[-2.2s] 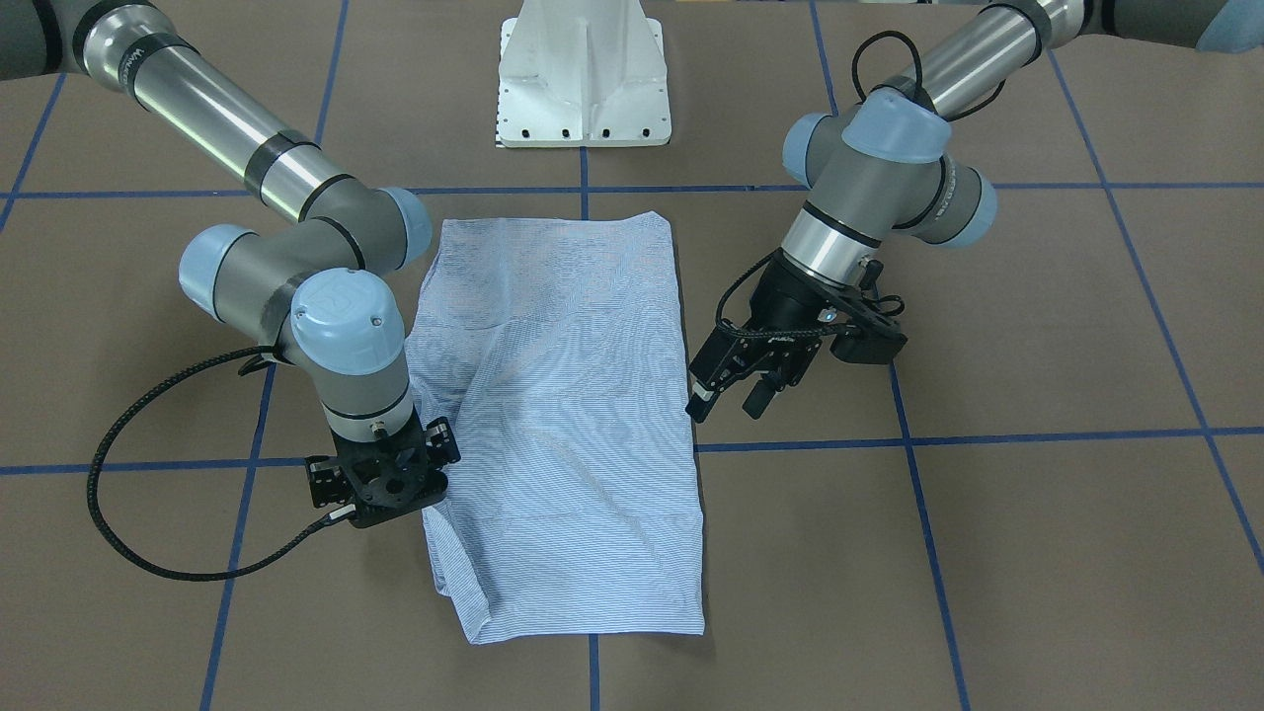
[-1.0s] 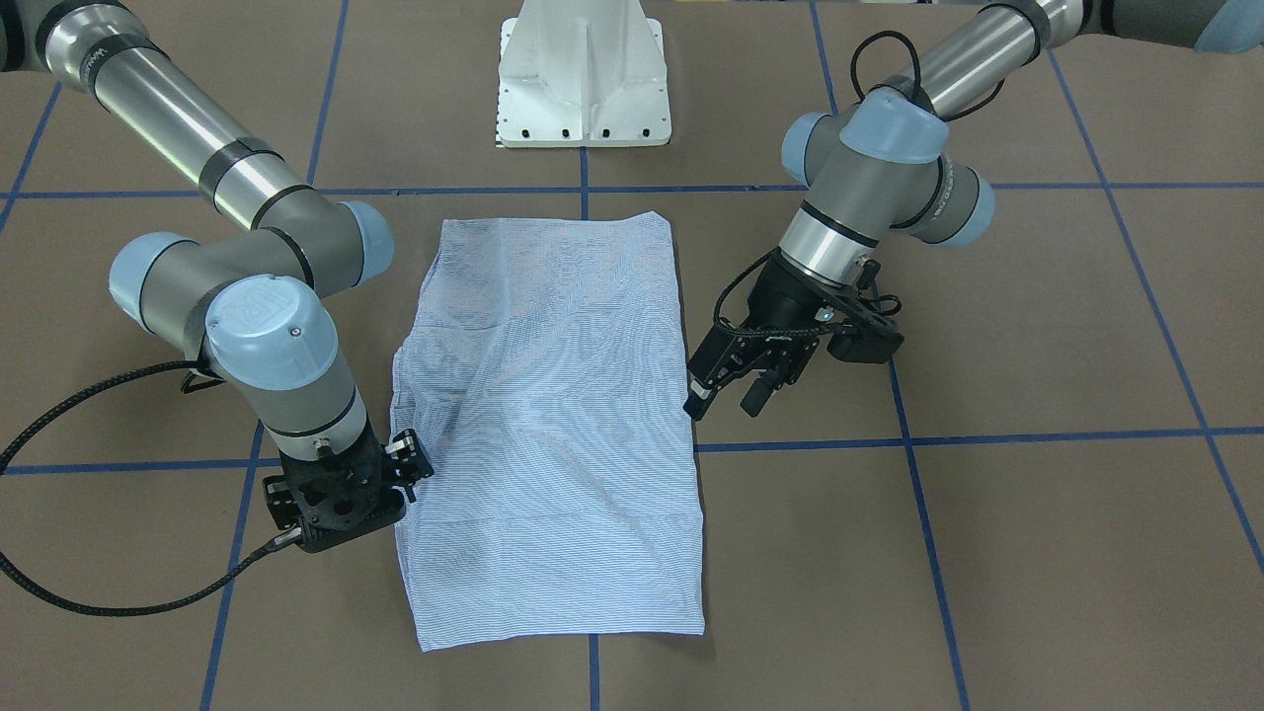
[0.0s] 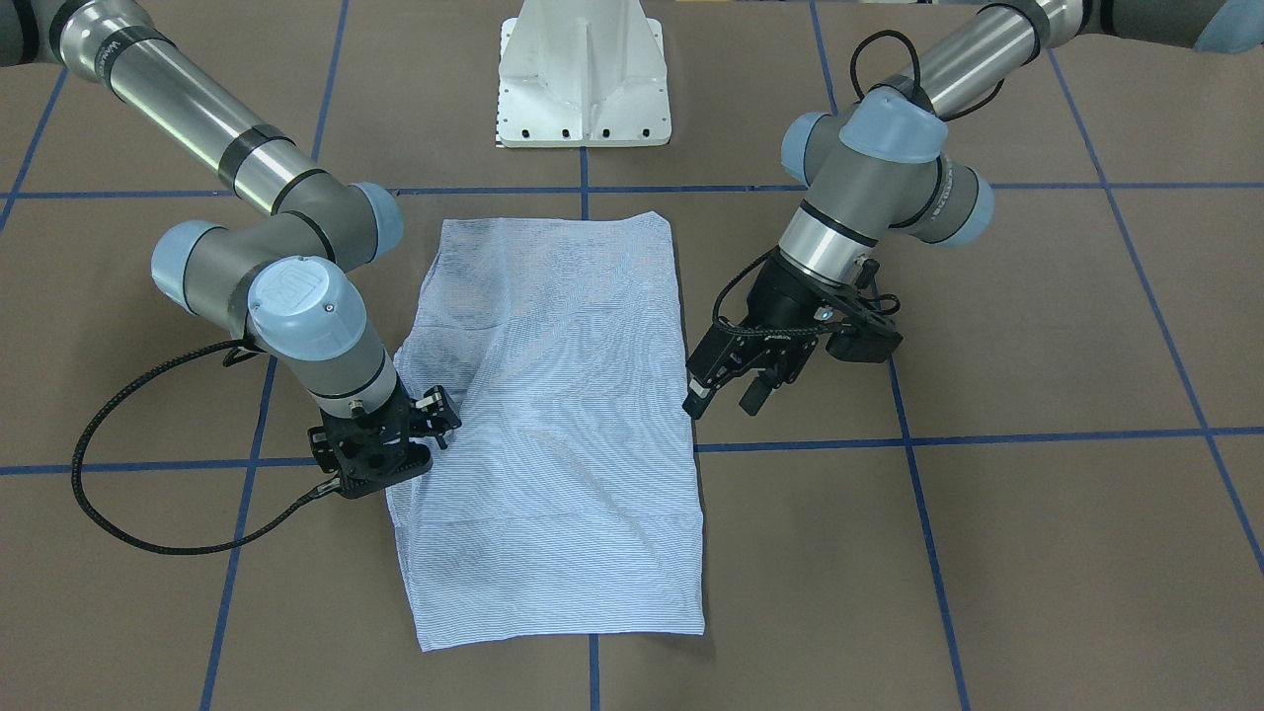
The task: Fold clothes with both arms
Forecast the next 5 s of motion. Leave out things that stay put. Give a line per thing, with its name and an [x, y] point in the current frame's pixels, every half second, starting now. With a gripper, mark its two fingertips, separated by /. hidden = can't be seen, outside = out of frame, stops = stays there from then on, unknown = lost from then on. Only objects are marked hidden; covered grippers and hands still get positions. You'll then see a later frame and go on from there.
robot's left gripper: [742, 415]/[689, 417] [740, 414]/[687, 415] [739, 413]/[687, 415] [727, 374]/[674, 375] [689, 250]/[642, 251] [669, 208]/[627, 216] [674, 213]/[635, 224] [671, 216]/[635, 227] [666, 219]/[633, 230] [659, 222]/[635, 230] [654, 225]/[639, 230]
robot's right gripper: [430, 440]/[359, 465] [408, 442]/[336, 466] [395, 445]/[321, 468] [379, 407]/[305, 431] [387, 328]/[316, 347] [415, 280]/[346, 296] [423, 276]/[354, 291] stops

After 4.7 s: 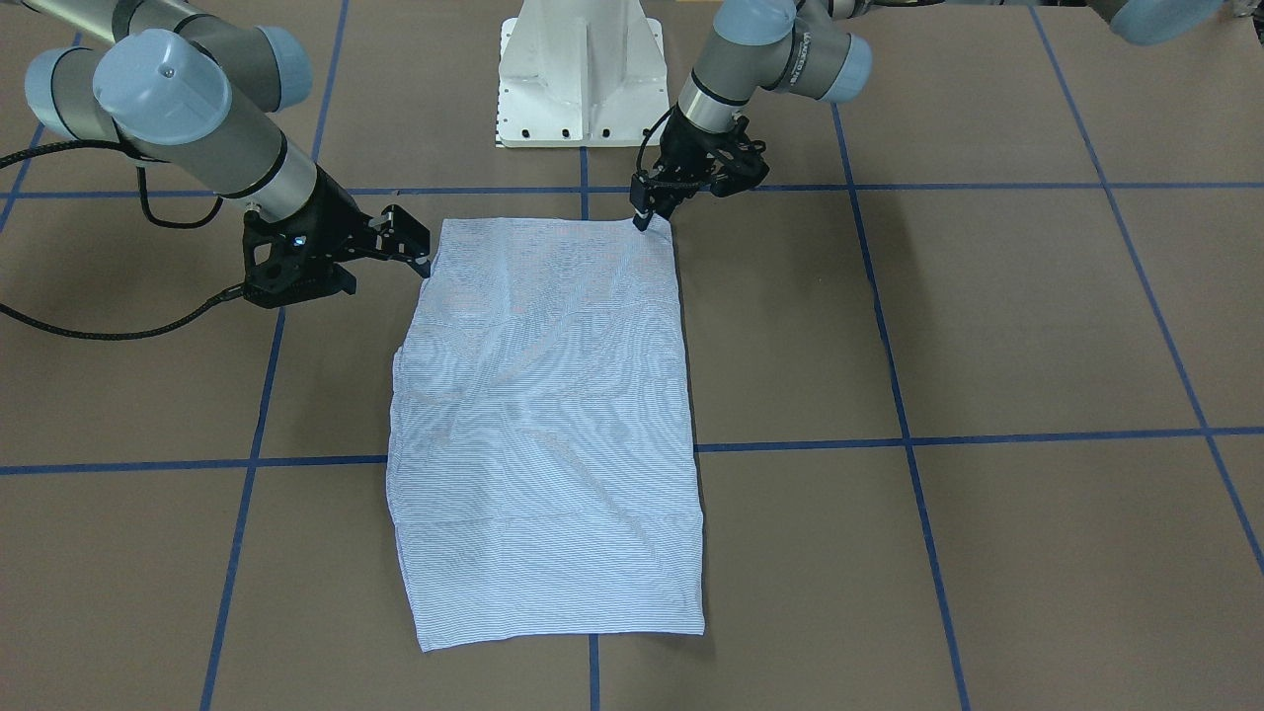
robot's right gripper: [426, 274]/[358, 290] [427, 274]/[358, 290] [427, 275]/[359, 290] [428, 275]/[360, 290] [428, 276]/[360, 291] [428, 277]/[360, 292] [428, 277]/[359, 292] [427, 277]/[359, 292] [427, 277]/[359, 292] [430, 275]/[362, 289] [470, 262]/[406, 263]

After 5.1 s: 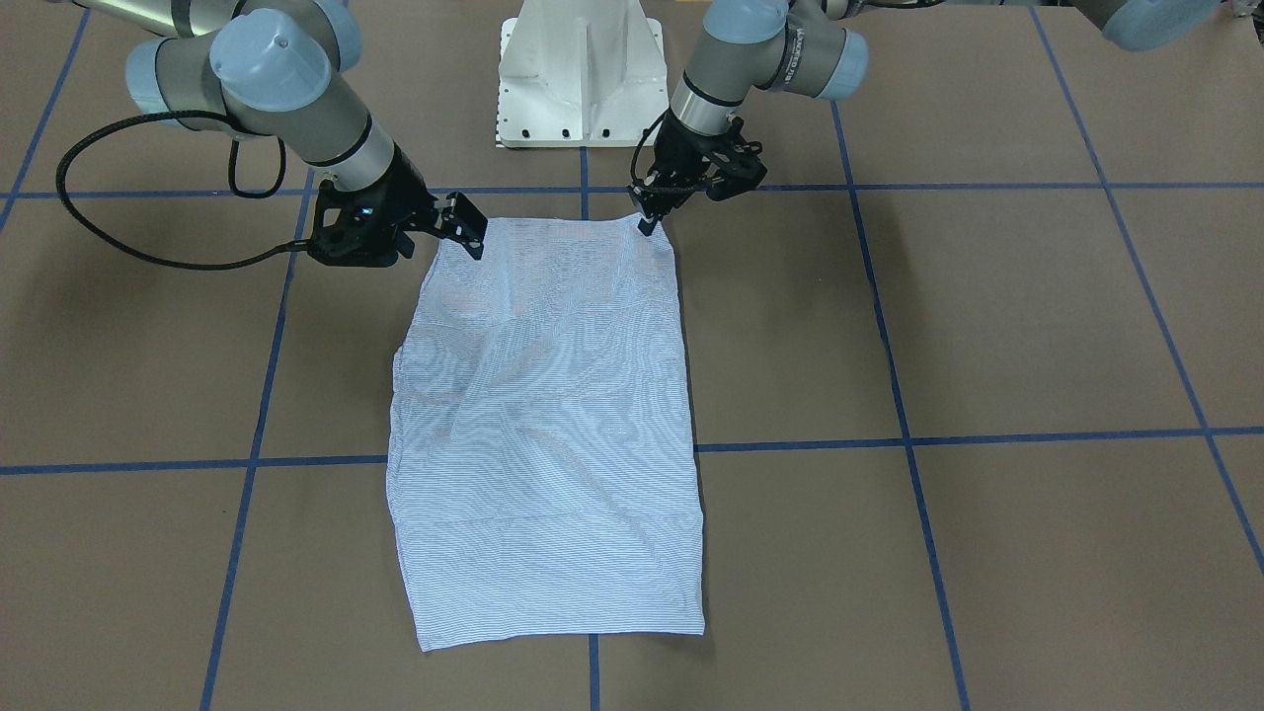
robot's right gripper: [478, 256]/[415, 256] [505, 238]/[447, 225] [501, 227]/[444, 210] [502, 230]/[446, 213] [502, 235]/[446, 217] [505, 238]/[449, 220] [505, 241]/[449, 223] [502, 242]/[446, 223] [500, 242]/[445, 224] [491, 242]/[457, 231] [477, 238]/[475, 237]

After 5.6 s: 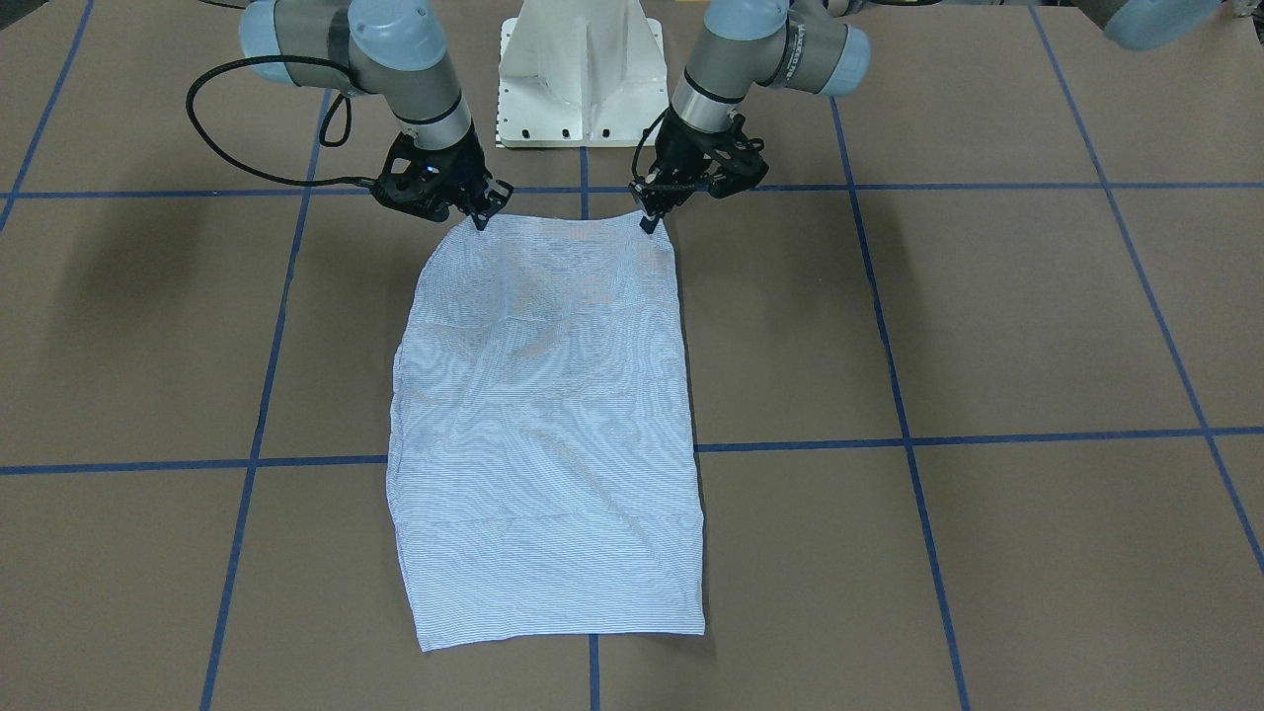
light blue striped garment: [547, 436] [557, 408] [568, 380] [578, 352] [584, 298] [589, 245] [592, 247] [595, 253] [604, 287] [608, 313] [610, 336]
robot's left gripper: [646, 232]/[645, 233] [638, 179]/[637, 180] [634, 151]/[633, 152] [641, 139]/[639, 139] [645, 111]/[644, 111] [654, 43]/[652, 43] [667, 40]/[665, 40] [683, 78]/[681, 78] [705, 138]/[704, 138] [712, 209]/[710, 210] [720, 300]/[718, 301]
robot's right gripper: [482, 228]/[480, 227] [481, 212]/[478, 212] [485, 178]/[483, 177] [483, 176]/[481, 176] [488, 129]/[485, 129] [495, 70]/[493, 70] [491, 80]/[489, 80] [492, 130]/[489, 129] [507, 186]/[505, 186] [527, 243]/[525, 242] [530, 313]/[527, 312]

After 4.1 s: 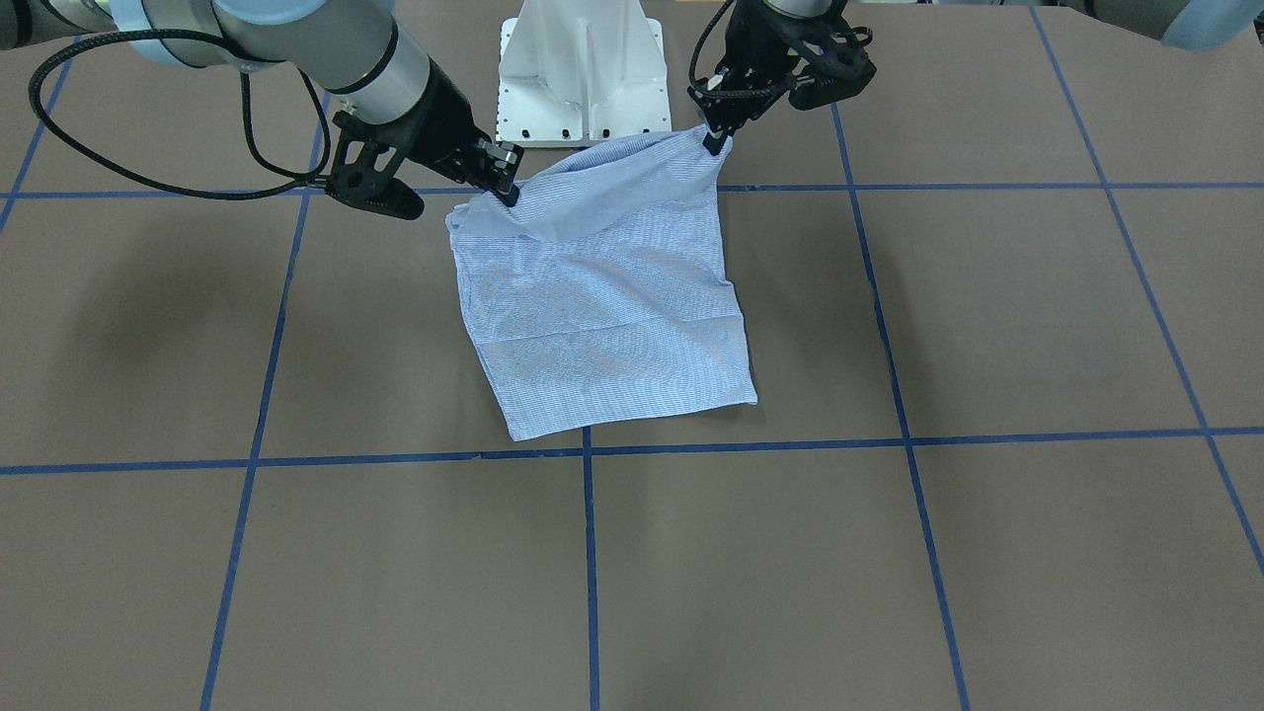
light blue striped garment: [606, 296] [609, 319] [611, 342] [609, 361] [602, 374] [602, 380] stops
robot's left gripper: [712, 153]/[711, 153] [711, 234]/[710, 235] [723, 320]/[722, 321] [722, 374]/[720, 375] [708, 410]/[706, 410] [702, 431]/[700, 432] [730, 436]/[696, 453] [736, 393]/[679, 417] [715, 351]/[659, 371] stops
robot's right gripper: [514, 201]/[511, 201] [529, 259]/[527, 258] [532, 330]/[529, 330] [531, 377]/[529, 376] [533, 396]/[531, 395] [528, 406]/[525, 405] [533, 426]/[496, 407] [566, 375]/[504, 352] [579, 329]/[519, 311] [558, 317]/[500, 299] [558, 314]/[500, 297]

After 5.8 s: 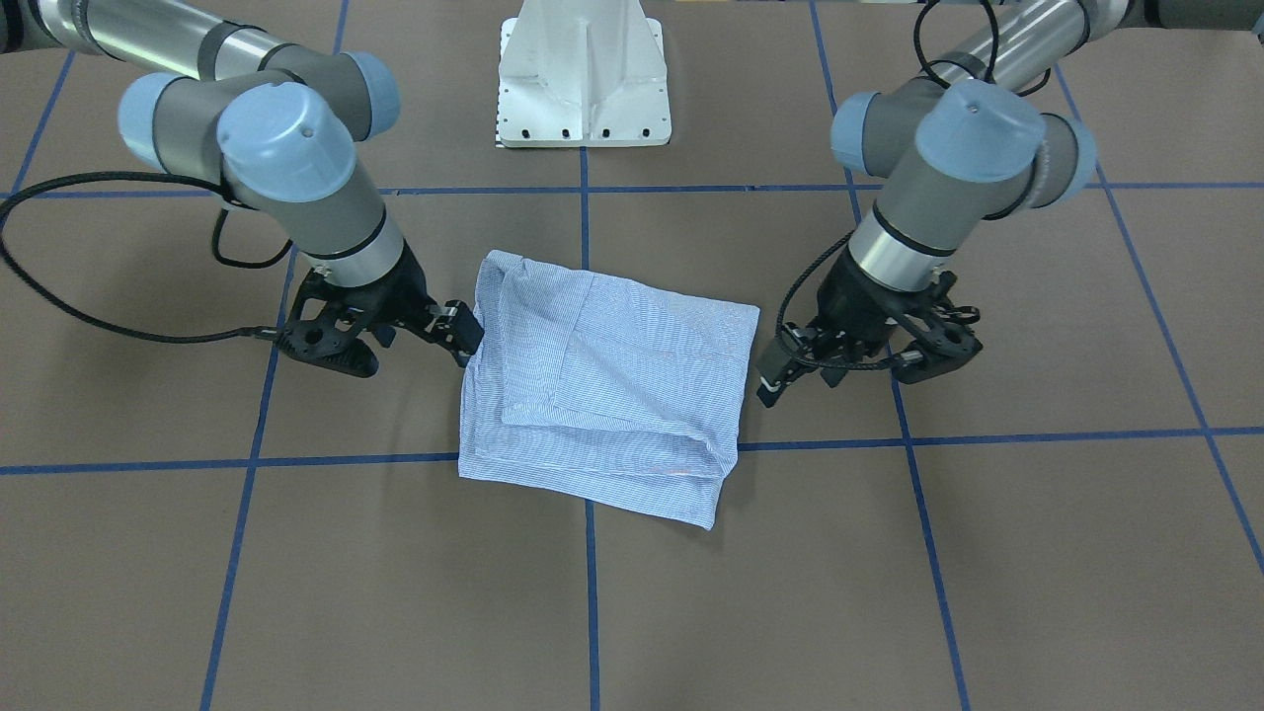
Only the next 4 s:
robot's left gripper: [819, 384]/[760, 400] [1033, 432]/[956, 435] [1242, 421]/[1149, 418] outside/[1257, 357] outside outside outside outside outside
robot's right gripper: [467, 359]/[396, 342] [264, 397]/[174, 395] [9, 383]/outside outside outside outside outside outside outside

